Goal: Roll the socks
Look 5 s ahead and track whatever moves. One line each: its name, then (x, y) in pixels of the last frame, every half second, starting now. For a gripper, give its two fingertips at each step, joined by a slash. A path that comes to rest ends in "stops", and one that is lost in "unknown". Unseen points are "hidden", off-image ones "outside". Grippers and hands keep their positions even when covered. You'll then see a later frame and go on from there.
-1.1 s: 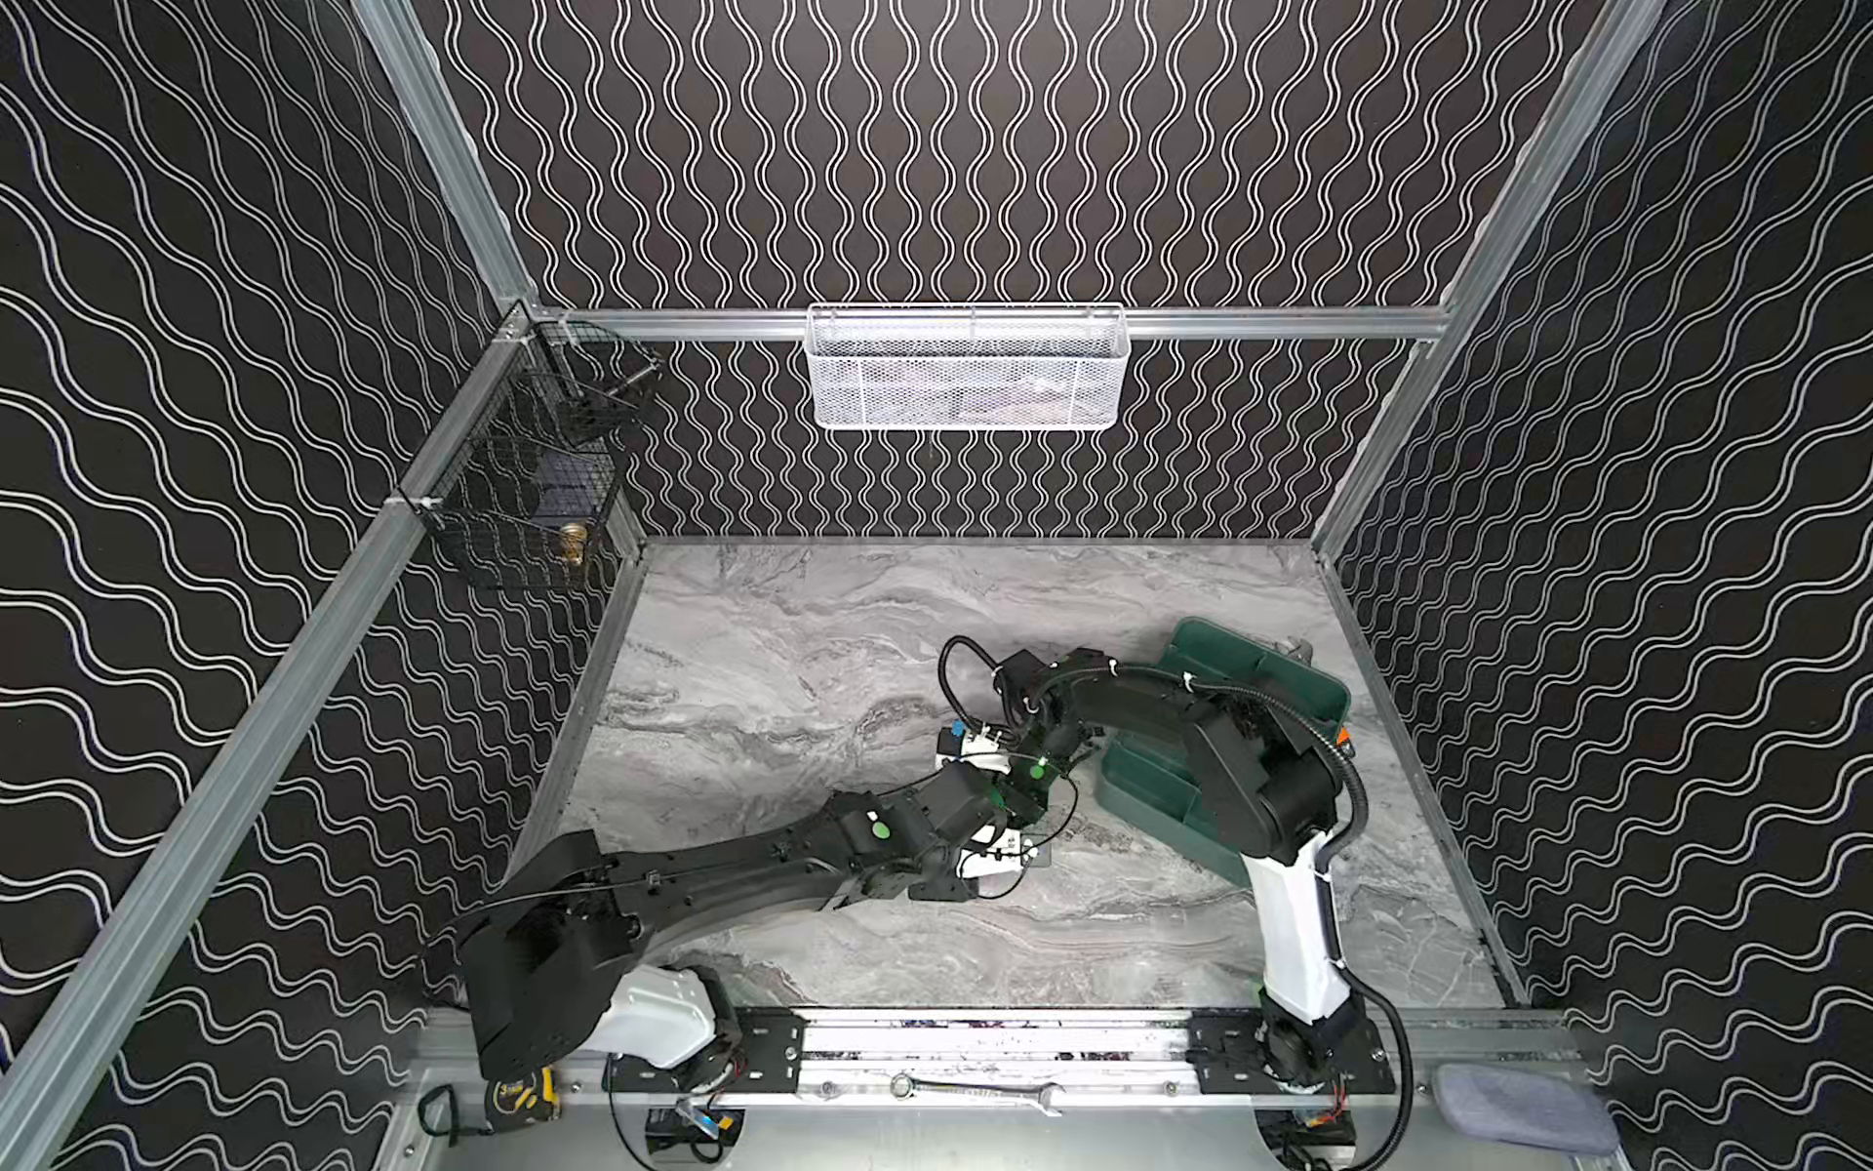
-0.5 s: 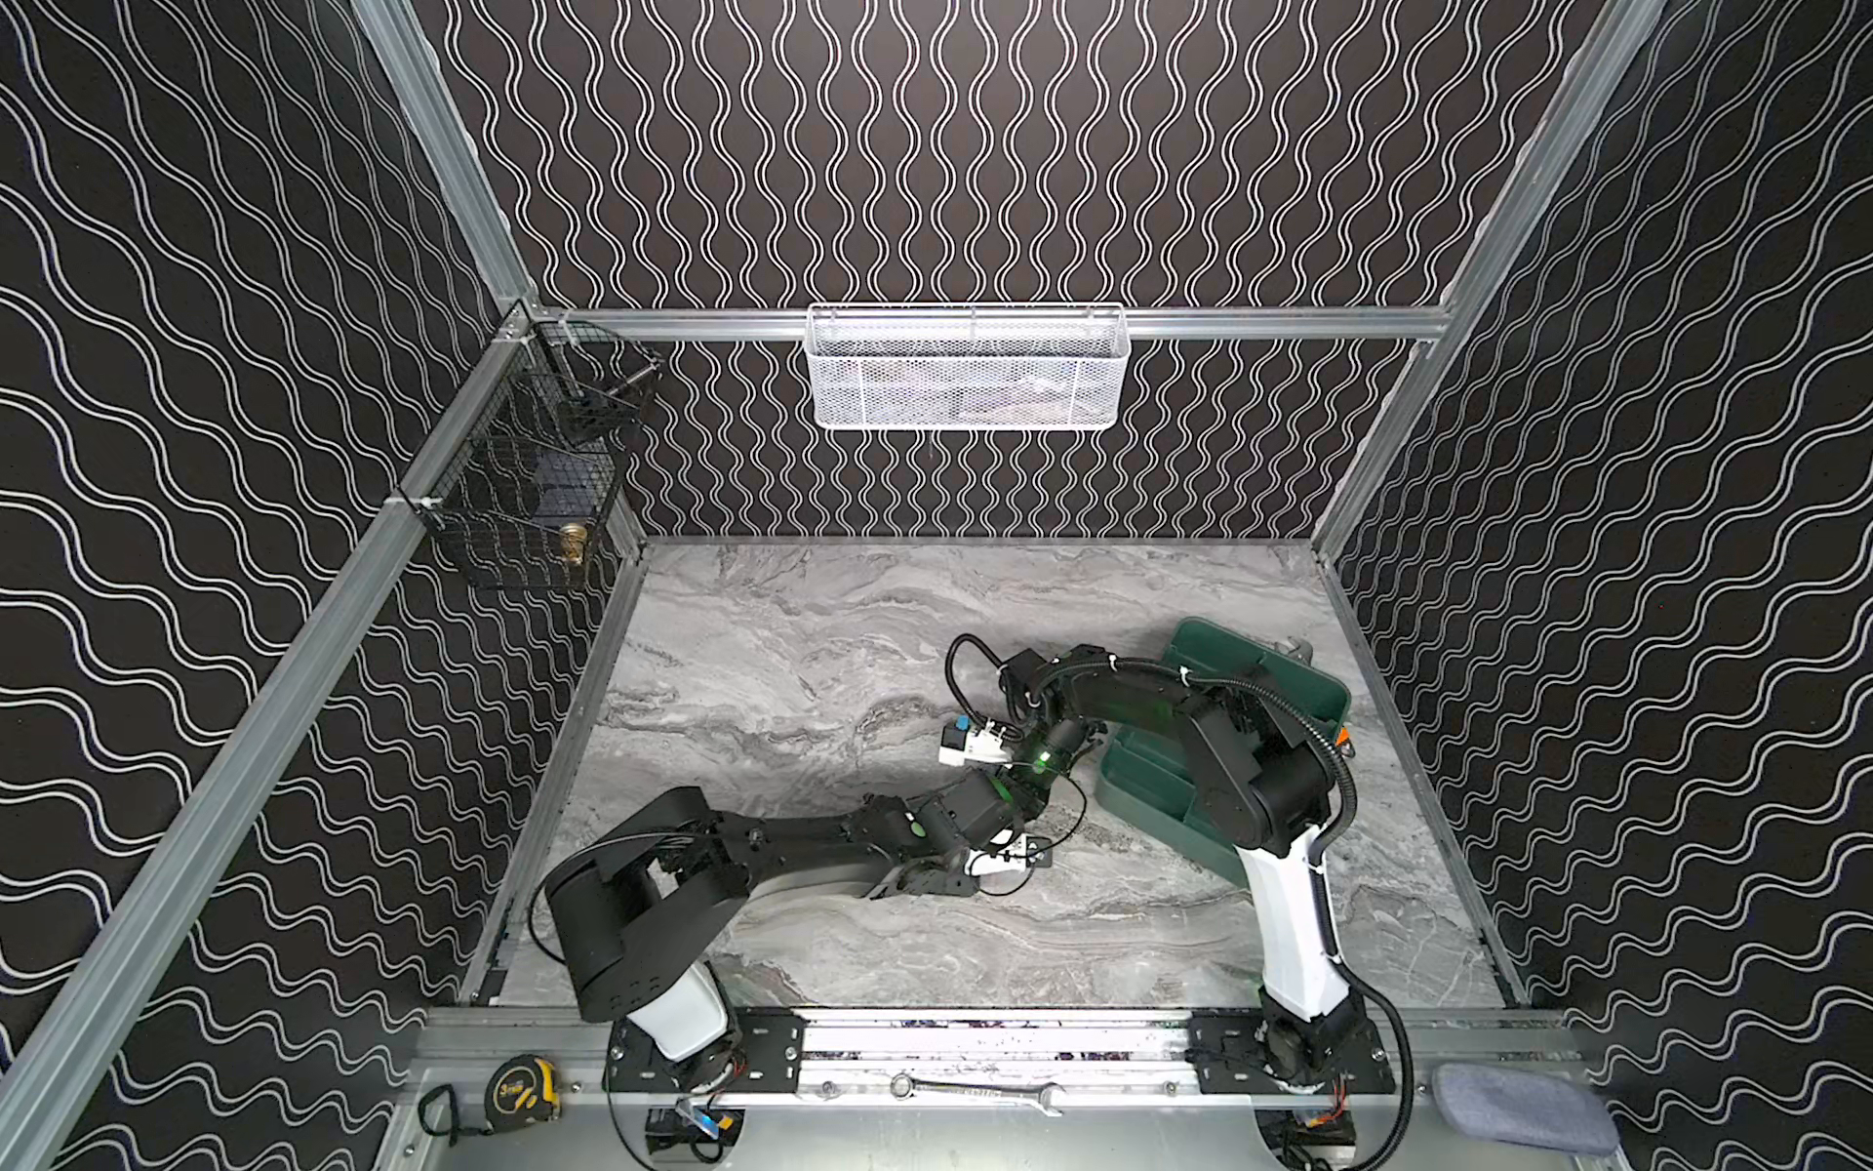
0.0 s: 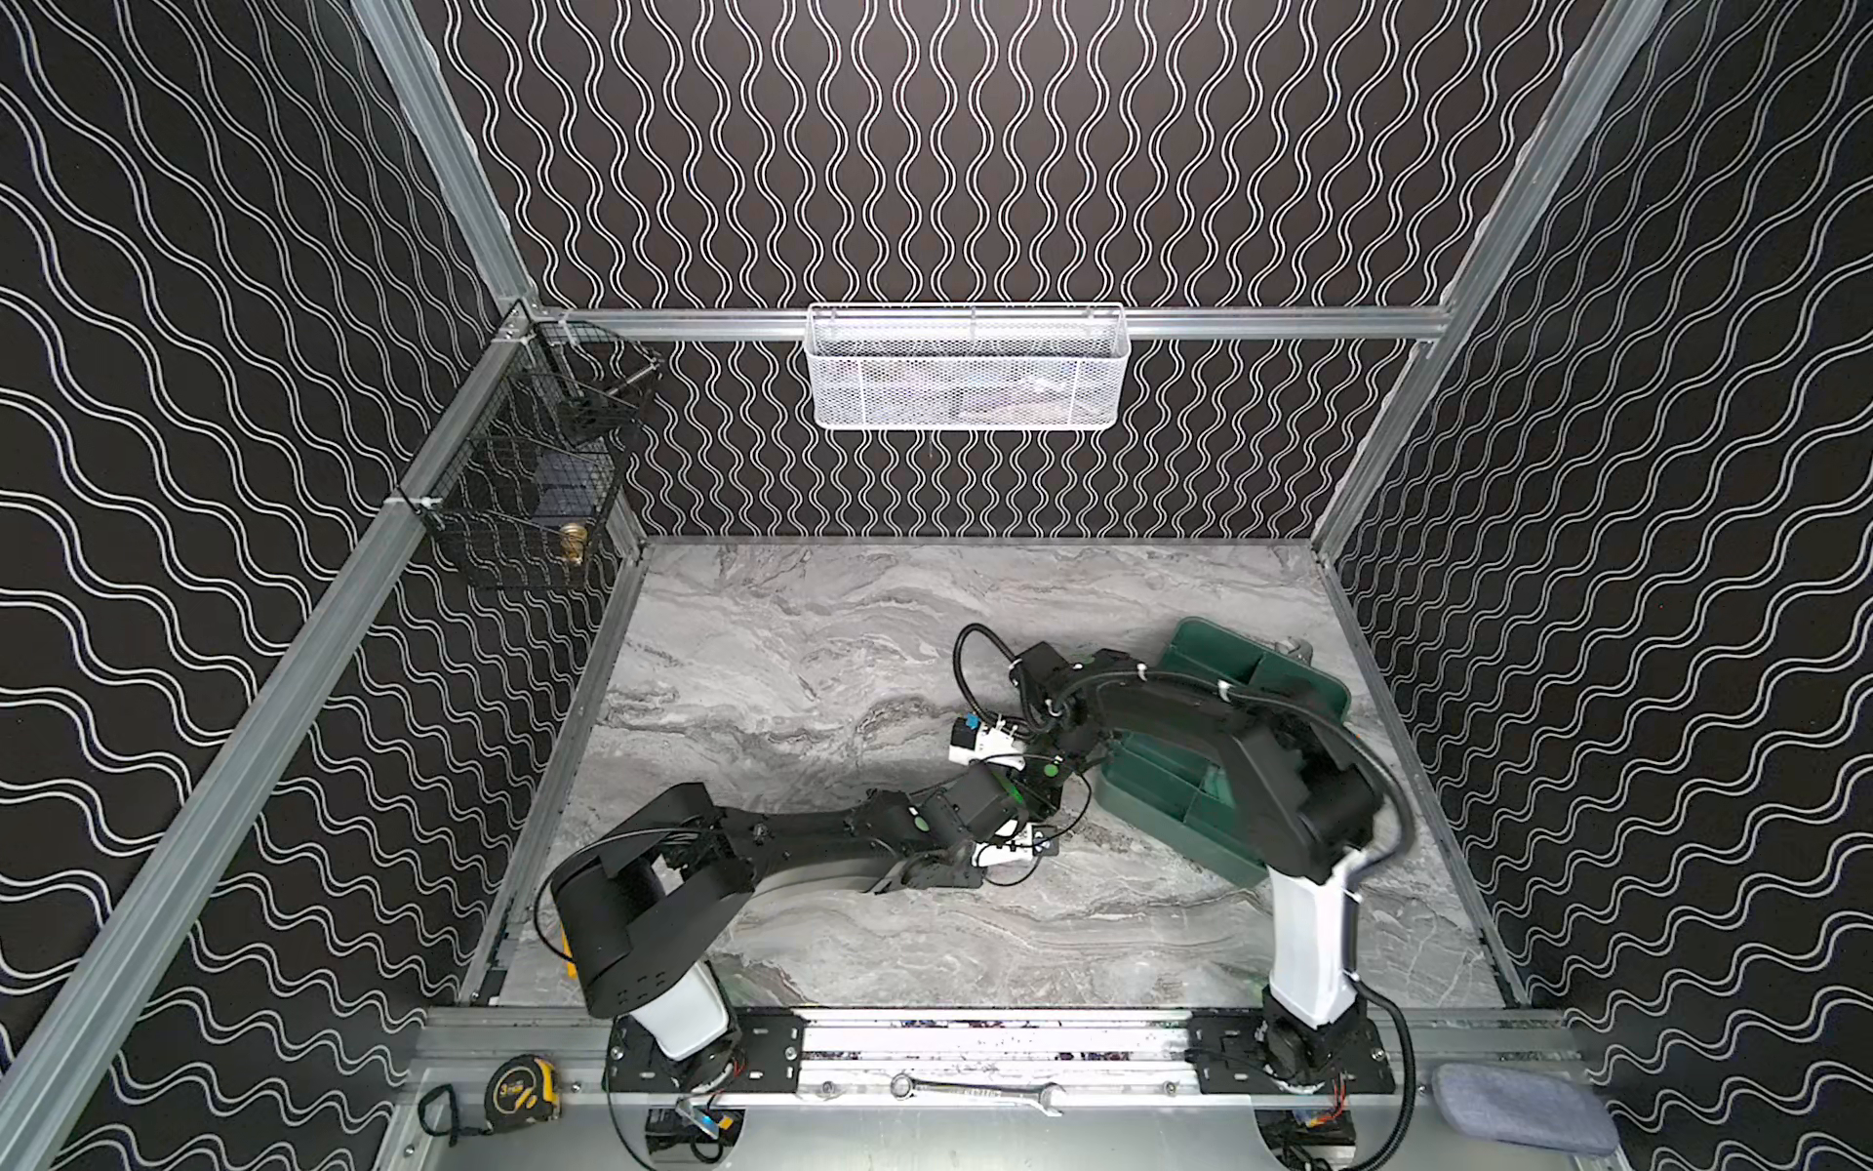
green divided tray: (1223, 749) (1223, 749) (1223, 749) (1204, 744) (1184, 739) (1153, 732) (1097, 726) (1076, 714) (1065, 711) (1057, 711) (1049, 711)
purple rolled sock: hidden (1016, 811) (1153, 767) (1142, 762) (1131, 757) (1106, 749) (1054, 749) (1039, 747) (1027, 746) (1017, 745) (1006, 744)
green rolled sock: hidden (1241, 793) (1241, 793) (1221, 788) (1202, 783) (1174, 776) (1130, 770) (1117, 755) (1108, 752) (1099, 751) (1091, 750)
left gripper: (1054, 834)/(1051, 855) (1036, 802)/(1036, 826) (1176, 755)/(1171, 782) (1170, 748)/(1162, 773) (1164, 741)/(1154, 765) (1144, 732)/(1133, 758) (1112, 735)/(1100, 758) (1112, 725)/(1103, 748) (1014, 704)/(999, 721) (891, 679)/(868, 689) (768, 655)/(737, 656)
right gripper: (1018, 823)/(1039, 814) (1095, 738)/(1130, 758) (1288, 744)/(1320, 755) (1291, 750)/(1323, 762) (1294, 756)/(1326, 770) (1291, 761)/(1323, 776) (1276, 767)/(1308, 782) (1261, 762)/(1294, 777) (1223, 742)/(1248, 759) (1179, 719)/(1194, 739) (1136, 696)/(1140, 718)

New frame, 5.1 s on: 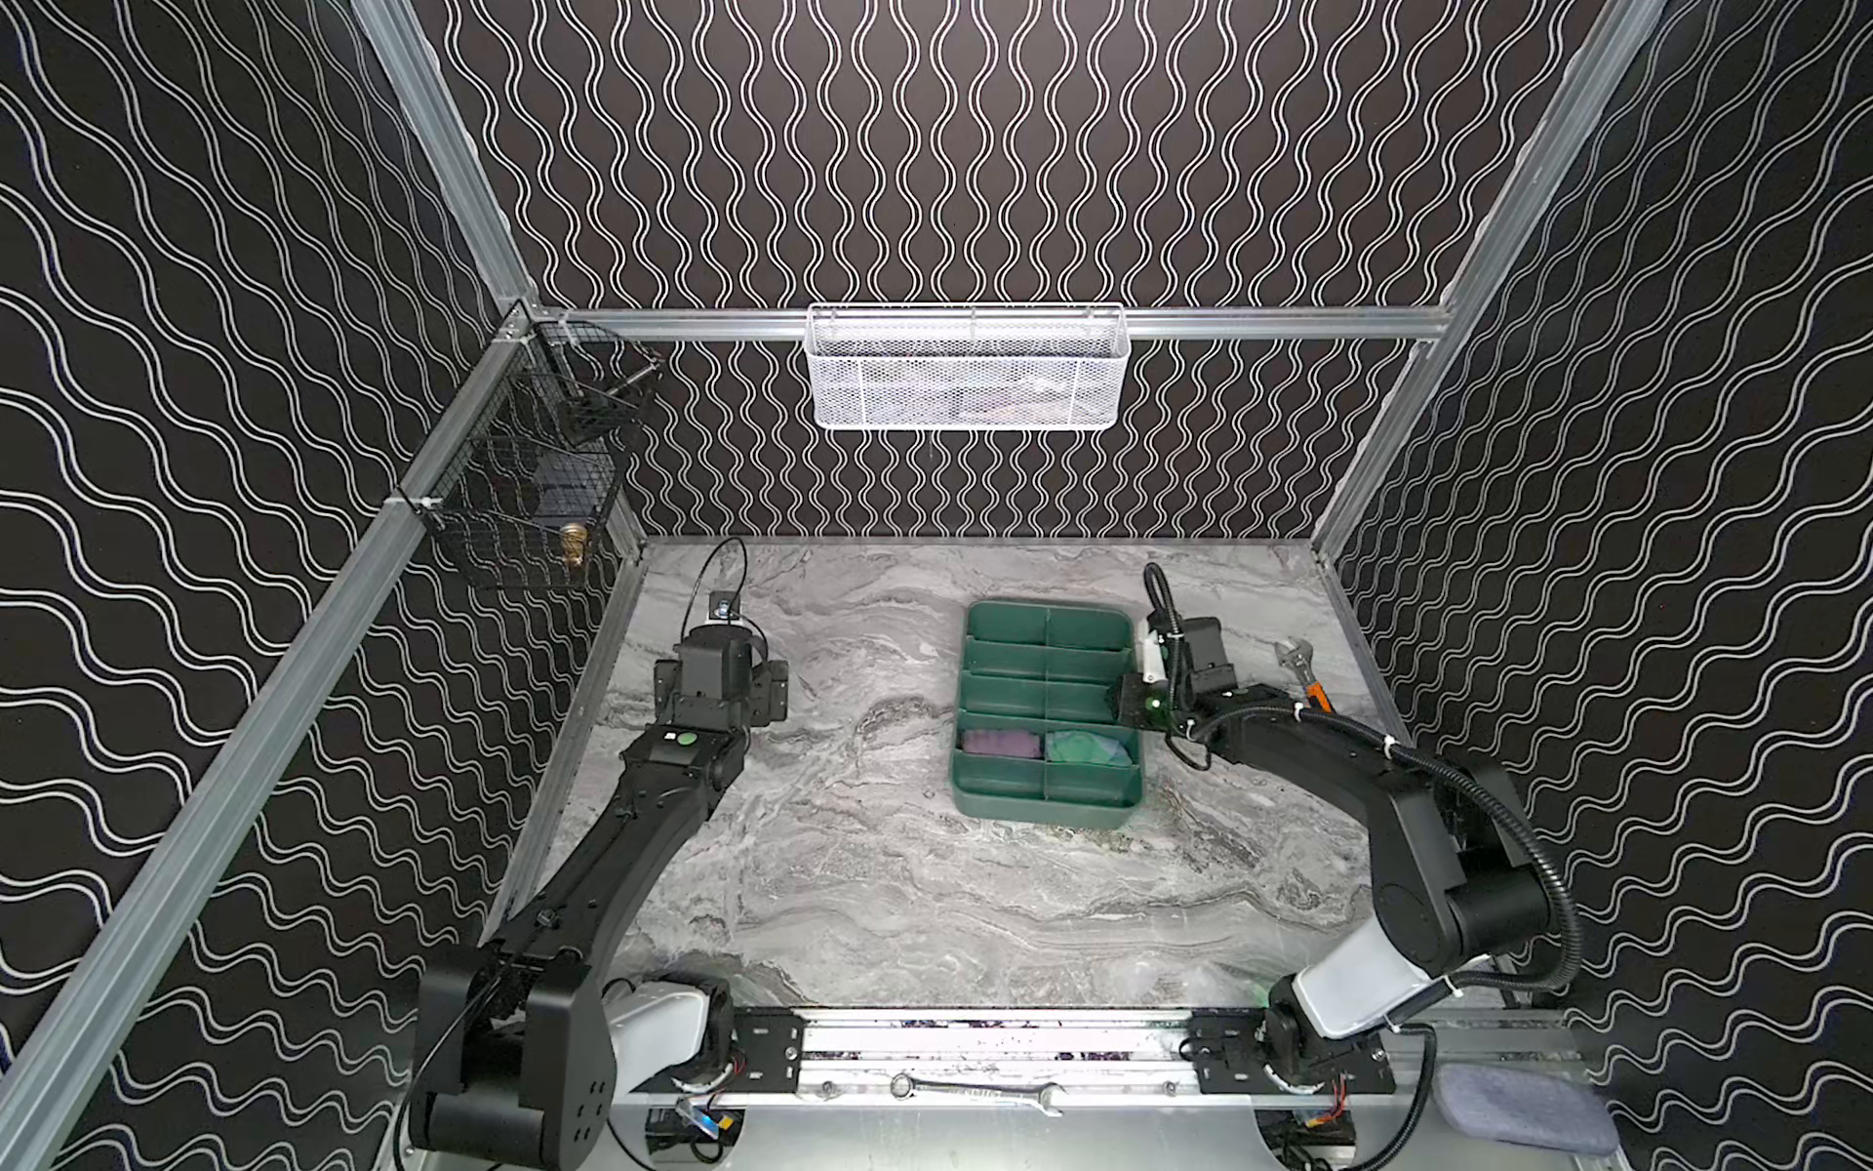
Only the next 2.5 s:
left gripper: (743, 650)/(711, 650) (762, 690)/(730, 688) (785, 724)/(753, 721) stops
right gripper: (1127, 691)/(1130, 714) (1188, 714)/(1206, 727) (1247, 745)/(1281, 745) (1234, 751)/(1270, 751) (1232, 740)/(1269, 741) (1230, 728)/(1267, 731)

